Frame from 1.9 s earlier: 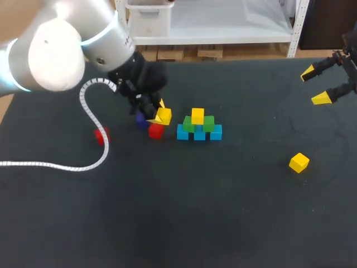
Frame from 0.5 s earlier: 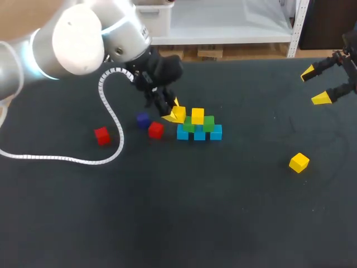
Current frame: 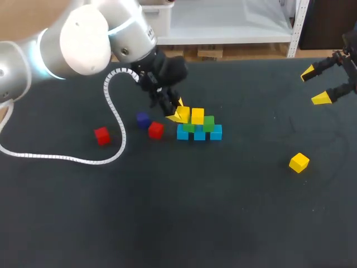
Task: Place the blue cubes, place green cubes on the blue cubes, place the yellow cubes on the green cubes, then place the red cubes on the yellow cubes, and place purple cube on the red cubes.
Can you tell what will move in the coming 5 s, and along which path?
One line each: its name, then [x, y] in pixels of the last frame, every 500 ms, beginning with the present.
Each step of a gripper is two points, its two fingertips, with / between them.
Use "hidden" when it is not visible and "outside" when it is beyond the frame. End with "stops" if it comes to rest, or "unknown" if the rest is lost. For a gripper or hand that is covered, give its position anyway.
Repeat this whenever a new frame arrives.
robot's left gripper: [181, 111]/[178, 119] [183, 111]/[180, 118] [183, 111]/[181, 118] [183, 111]/[181, 118] [183, 111]/[181, 118] [183, 110]/[181, 118] [184, 111]/[181, 119] [184, 111]/[181, 119] [184, 104]/[177, 126] [164, 104]/[162, 110] [169, 111]/[169, 111]

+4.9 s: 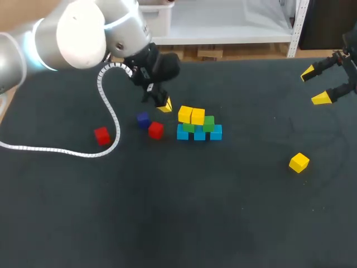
robot's left gripper: [169, 110]/[169, 110] [172, 113]/[172, 113] [176, 115]/[176, 115] [177, 116]/[177, 116] [175, 116]/[175, 116] [153, 101]/[152, 103] [111, 90]/[107, 108] [95, 91]/[86, 114] stops
robot's right gripper: [313, 100]/[303, 79] [313, 100]/[303, 79] [313, 100]/[303, 79] [313, 100]/[303, 79] [313, 100]/[303, 79] [313, 100]/[303, 79] [313, 100]/[303, 79] [313, 101]/[303, 79] [322, 145]/[298, 121] [316, 166]/[286, 145] [314, 170]/[286, 147]

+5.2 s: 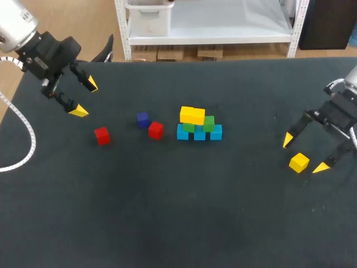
yellow cube: [299, 162] [296, 151] [287, 137] [259, 118] [234, 114] [221, 115] [217, 116] [213, 118] [212, 117] stops
robot's right gripper: [312, 171]/[285, 148] [304, 166]/[293, 157] [294, 141]/[288, 132] [262, 122]/[262, 114] [235, 120]/[236, 111] [220, 120]/[221, 111] [218, 123]/[218, 114] [215, 123]/[215, 114] [215, 122]/[215, 114] stops

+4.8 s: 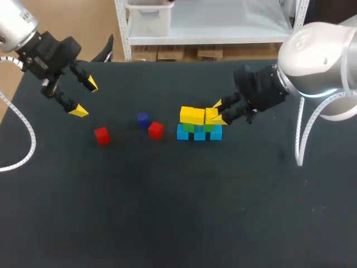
robot's left gripper: [94, 90]/[85, 113] [94, 90]/[85, 113] [94, 90]/[85, 113] [94, 90]/[85, 113] [94, 90]/[85, 113] [94, 90]/[85, 113] [94, 90]/[85, 113] [94, 90]/[85, 113] [94, 90]/[85, 113] [94, 90]/[85, 113] [88, 102]/[87, 121]
robot's right gripper: [214, 121]/[214, 112] [213, 120]/[213, 112] [214, 127]/[213, 106] [234, 122]/[233, 105] [230, 116]/[230, 114] [220, 114]/[220, 114] [218, 115]/[218, 115] [227, 116]/[227, 115] [269, 115]/[267, 99] [302, 122]/[295, 99] [301, 119]/[294, 97]

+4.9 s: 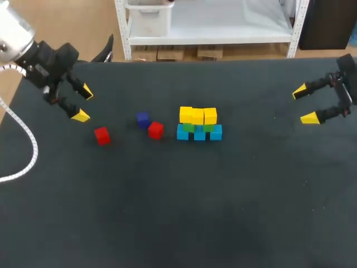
red cube: [102, 136] [102, 136] [102, 136] [102, 136] [102, 136] [104, 134] [133, 107] [164, 103] [184, 105] [191, 106] [191, 107]
robot's left gripper: [89, 98]/[86, 118] [92, 124]/[99, 144] [95, 126]/[105, 148] [96, 122]/[105, 144] [95, 124]/[103, 145] [103, 130]/[105, 138] [132, 104]/[132, 113] [163, 97]/[162, 106] [186, 102]/[185, 110] [192, 102]/[191, 110] [191, 103]/[190, 111]

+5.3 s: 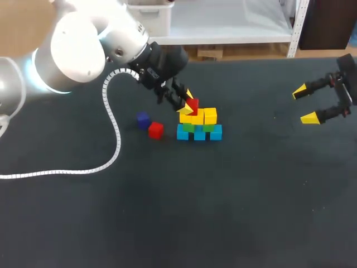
red cube: [156, 131] [156, 131] [156, 131] [156, 131] [156, 131] [156, 131] [157, 130] [168, 137] [192, 157] [219, 171] [239, 169]
robot's left gripper: [191, 103]/[190, 111] [192, 103]/[191, 111] [192, 98]/[189, 114] [165, 95]/[156, 119] [163, 110]/[150, 133] [157, 118]/[146, 136] [157, 126]/[153, 133] [162, 126]/[161, 133] [185, 154]/[185, 163] [213, 164]/[214, 175] [235, 163]/[235, 173]

